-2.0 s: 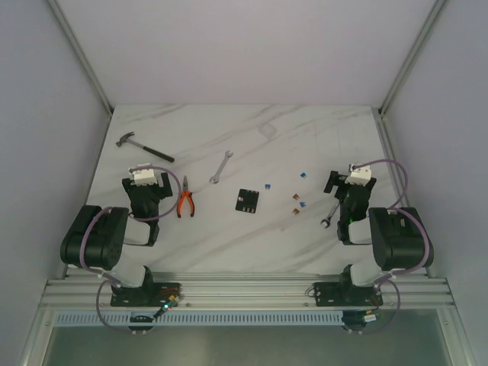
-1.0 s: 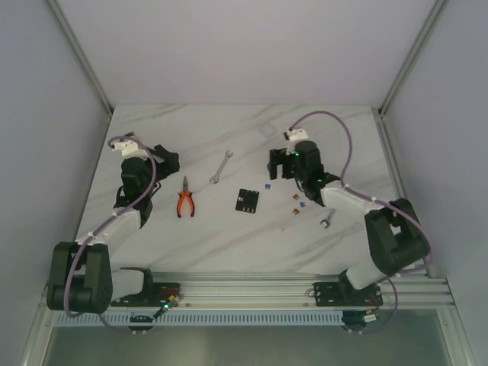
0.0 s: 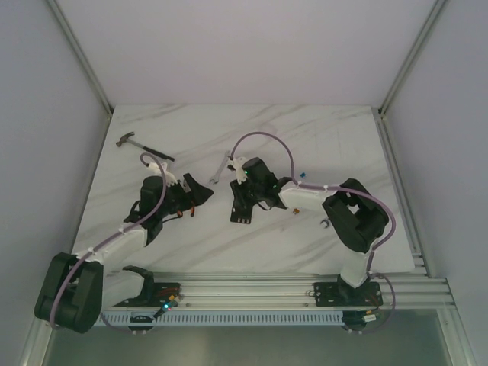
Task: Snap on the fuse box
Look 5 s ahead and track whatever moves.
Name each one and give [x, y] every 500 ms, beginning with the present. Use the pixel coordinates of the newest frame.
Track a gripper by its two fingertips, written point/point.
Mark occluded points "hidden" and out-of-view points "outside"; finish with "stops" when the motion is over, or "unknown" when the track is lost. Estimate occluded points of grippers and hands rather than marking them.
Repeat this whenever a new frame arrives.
black fuse box: [242, 212] [246, 229] [248, 232] [249, 233] [252, 228] stops
blue blade fuse: hidden hidden hidden [268, 186] [268, 186] hidden [268, 186] [267, 186] [267, 186] [266, 183] [257, 178]
robot's left gripper: [195, 197]/[212, 191] [196, 202]/[212, 196] [197, 206]/[213, 199] [199, 209]/[216, 202] [200, 207]/[217, 201] [200, 205]/[217, 198] [200, 205]/[217, 198] [200, 205]/[217, 199] [201, 206]/[218, 199] [208, 202]/[224, 198] [228, 189]/[241, 187]
robot's right gripper: [235, 204]/[241, 200] [239, 223]/[246, 216] [241, 232]/[259, 218] [243, 237]/[265, 224] [252, 227]/[275, 215] [260, 188]/[282, 184] [263, 180]/[276, 178] [264, 184]/[273, 182] [264, 185]/[270, 184] [265, 185]/[270, 184] [255, 171]/[260, 171]

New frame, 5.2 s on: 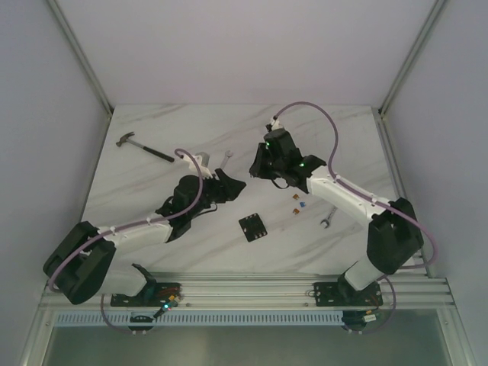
blue blade fuse: [252, 176] hidden hidden [242, 174] [246, 182] [250, 189] [251, 190] [252, 192] [253, 193] [253, 192] hidden
robot's left gripper: [234, 184]/[245, 183] [242, 177]/[248, 177] [246, 178]/[246, 178] [243, 177]/[243, 177] [246, 186]/[246, 186] [250, 190]/[250, 190] [252, 191]/[252, 191] [253, 193]/[253, 193] [253, 194]/[253, 194] [253, 192]/[254, 195] [236, 203]/[243, 204]
robot's right gripper: [251, 171]/[256, 171] [246, 173]/[251, 173] [245, 173]/[249, 174] [245, 170]/[257, 170] [249, 176]/[257, 167] [251, 190]/[253, 182] [251, 193]/[252, 190] [252, 196]/[252, 191] [253, 195]/[253, 192] [254, 193]/[254, 193] [254, 202]/[254, 202]

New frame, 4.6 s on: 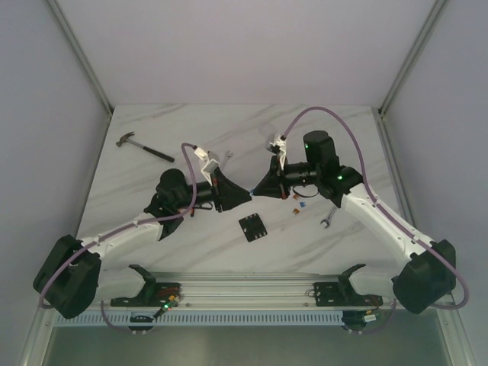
robot's left gripper: [250, 193]/[252, 197] [235, 205]/[242, 205] [236, 223]/[243, 220] [239, 225]/[244, 223] [242, 229]/[246, 228] stops
robot's right gripper: [253, 192]/[253, 192] [254, 205]/[254, 205] [259, 217]/[259, 217] [257, 218]/[257, 218] [255, 219]/[255, 219] [254, 218]/[254, 218] [253, 217]/[253, 217] stops

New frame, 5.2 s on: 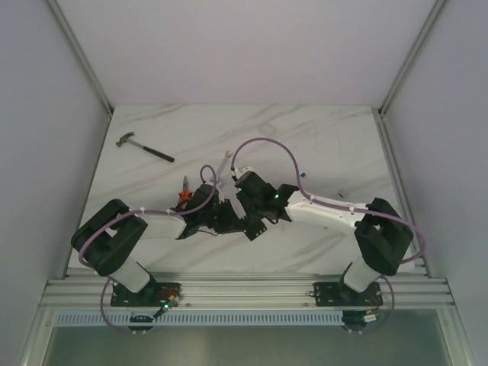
robot's right gripper: [249, 215]/[255, 211] [249, 217]/[253, 215] [249, 216]/[251, 215] [250, 216]/[251, 216] [250, 216]/[251, 215] [250, 215]/[251, 215] [247, 213]/[248, 213] [245, 212]/[247, 211] [245, 210]/[248, 209] [244, 212]/[245, 212] [245, 214]/[245, 214]

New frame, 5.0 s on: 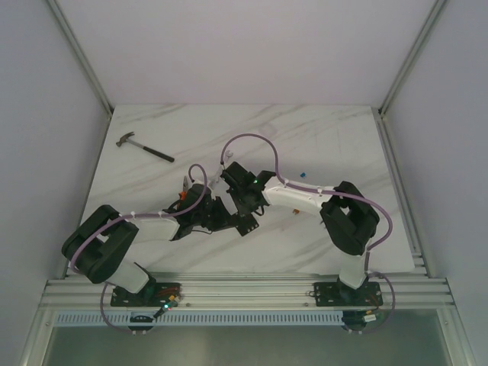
robot's left gripper: [236, 224]/[237, 223] [235, 224]/[237, 223] [235, 224]/[237, 223] [230, 222]/[239, 219] [221, 215]/[237, 208] [216, 216]/[234, 209] stops
robot's right gripper: [245, 214]/[245, 214] [245, 214]/[245, 214] [245, 211]/[249, 209] [282, 194]/[295, 192] [298, 177]/[313, 174] [292, 173]/[306, 170] [294, 178]/[304, 176] [298, 177]/[307, 177] [299, 177]/[306, 176] [298, 176]/[306, 176] [297, 176]/[302, 176]

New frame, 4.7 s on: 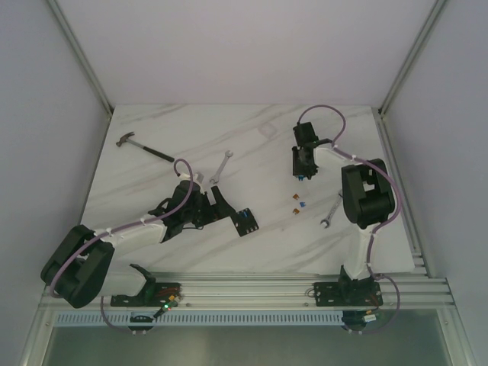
teal-blue blade fuse: [300, 178] [295, 181] [283, 182] [265, 180] [260, 180] [258, 180] hidden hidden hidden [245, 178] [250, 188]
robot's left gripper: [216, 218]/[234, 211] [216, 218]/[234, 211] [218, 205]/[235, 199] [233, 187]/[247, 185] [246, 182]/[253, 181] [252, 180]/[257, 180] [256, 180]/[259, 180] [258, 180]/[258, 180] [251, 179]/[251, 179] [242, 177]/[242, 177] [249, 188]/[249, 188]
robot's right gripper: [297, 176]/[304, 176] [296, 177]/[301, 176] [280, 179]/[285, 178] [263, 175]/[268, 175] [259, 174]/[264, 175] [258, 175]/[263, 176] [258, 176]/[263, 177] [259, 175]/[263, 176] [255, 172]/[266, 171] [253, 178]/[259, 170] [252, 188]/[255, 179]

